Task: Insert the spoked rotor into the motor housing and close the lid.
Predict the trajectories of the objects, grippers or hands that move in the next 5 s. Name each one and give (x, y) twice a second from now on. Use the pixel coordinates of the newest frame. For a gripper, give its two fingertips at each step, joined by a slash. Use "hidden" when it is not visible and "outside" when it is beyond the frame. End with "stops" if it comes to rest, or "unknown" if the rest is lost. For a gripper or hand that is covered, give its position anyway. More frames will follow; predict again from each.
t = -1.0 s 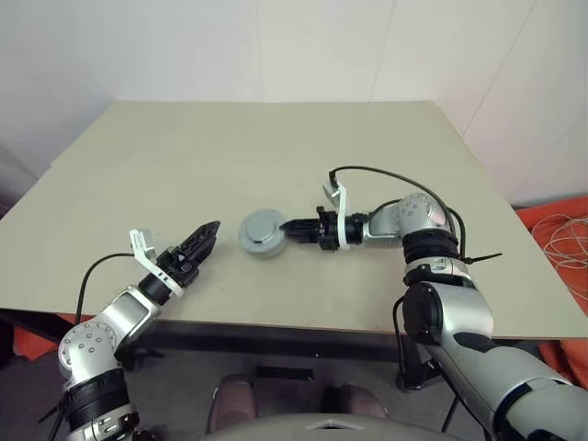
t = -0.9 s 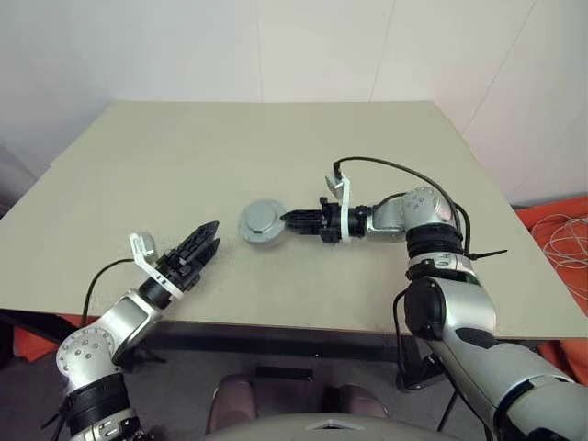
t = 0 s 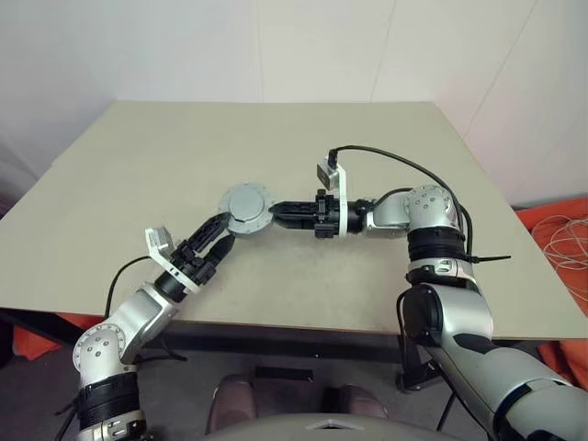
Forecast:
round gray metal lid: (246, 209) (246, 217) (246, 217) (243, 213) (246, 219) (218, 209) (168, 189) (140, 196) (140, 216) (144, 224) (141, 227)
left gripper: (230, 213)/(234, 235) (232, 217)/(234, 241) (235, 209)/(232, 233) (233, 210)/(231, 230) (237, 217)/(234, 234) (209, 206)/(208, 222) (159, 186)/(162, 198) (130, 191)/(138, 201) (124, 201)/(139, 221) (128, 228)/(163, 225) (170, 209)/(209, 216)
right gripper: (268, 209)/(274, 219) (266, 215)/(272, 223) (266, 215)/(272, 223) (265, 211)/(270, 220) (258, 209)/(272, 227) (274, 210)/(288, 217) (278, 225)/(293, 206) (275, 235)/(288, 205) (275, 237)/(287, 206) (281, 237)/(293, 206) (305, 236)/(320, 210)

